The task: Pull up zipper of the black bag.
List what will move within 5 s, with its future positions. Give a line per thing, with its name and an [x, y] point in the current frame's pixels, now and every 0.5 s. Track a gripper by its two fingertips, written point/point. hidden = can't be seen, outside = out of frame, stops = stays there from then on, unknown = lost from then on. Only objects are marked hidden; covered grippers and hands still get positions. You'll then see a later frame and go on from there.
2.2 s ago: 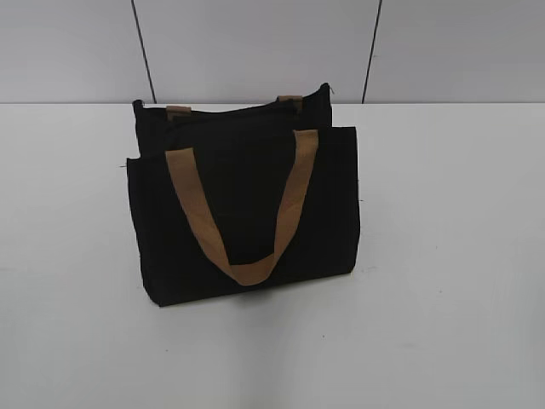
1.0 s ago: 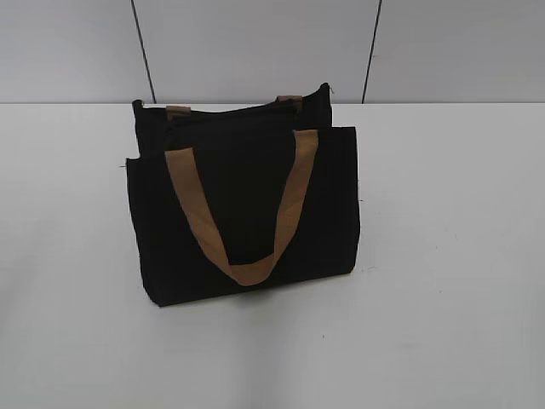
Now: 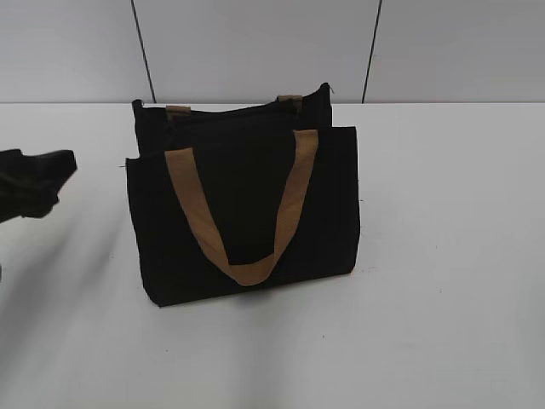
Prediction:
silver zipper pull with ring: hidden hidden hidden hidden hidden [112, 126] [135, 127] [139, 123] stops
robot's left gripper: [30, 161]/[74, 165] [93, 206]/[128, 217] [138, 216]/[160, 229] [158, 209]/[174, 219] [136, 197]/[137, 198] [76, 108]/[78, 108] [82, 99]/[83, 99] [105, 82]/[106, 82] [107, 88]/[108, 88] stops
robot's right gripper: outside outside outside outside outside outside outside outside [521, 213]/outside [335, 176]/[360, 128] [186, 156]/[206, 123]

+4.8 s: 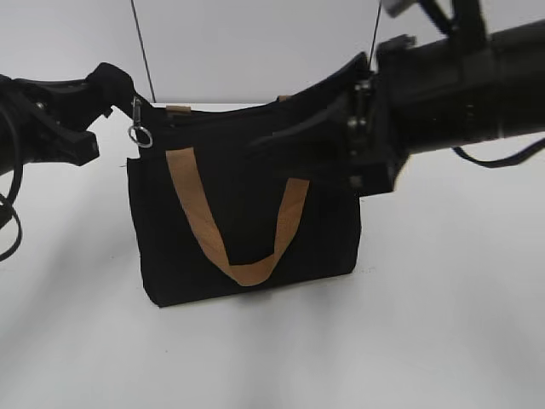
silver zipper pull with ring: [139, 124] [139, 124] [138, 122] [137, 121] [138, 120] [138, 119] [138, 118] [138, 117] [142, 117] [164, 115] [187, 114]
robot's left gripper: [107, 91]/[108, 92] [107, 92]/[108, 92] [107, 90]/[108, 90] [108, 83]/[109, 83] [110, 84]/[111, 84] [110, 80]/[111, 80] [109, 79]/[110, 79] [108, 78]/[108, 78] [105, 83]/[106, 82] [84, 122]/[85, 122] [84, 132]/[85, 132]
robot's right gripper: [255, 153]/[278, 116] [149, 149]/[167, 123] [136, 144]/[153, 124] [140, 138]/[154, 122] [138, 138]/[152, 122] [139, 137]/[153, 121] [140, 133]/[155, 118] [139, 137]/[153, 123] [147, 126]/[147, 126] [149, 132]/[149, 132] [183, 114]/[183, 114]

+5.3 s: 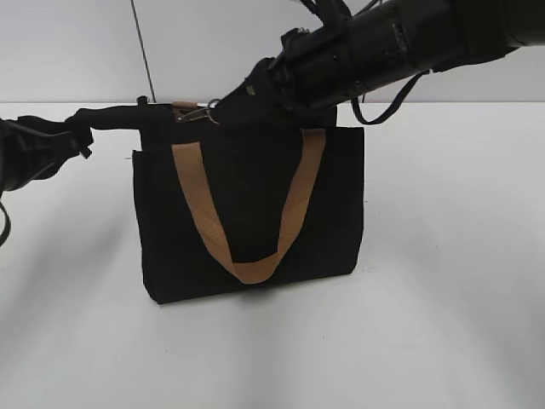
silver zipper pull with ring: [201, 113] [267, 112] [316, 115] [307, 120] stops
robot's left gripper: [85, 134]/[86, 134] [84, 136]/[85, 136] [84, 138]/[85, 138] [63, 161]/[97, 155] [27, 161]/[70, 152] outside/[33, 172] outside outside outside outside outside
robot's right gripper: [225, 112]/[225, 112] [318, 114]/[318, 114] [337, 117]/[339, 117] [338, 107]/[364, 101] [380, 136]/[409, 126] [426, 168]/[459, 150] [531, 249]/outside outside outside stops

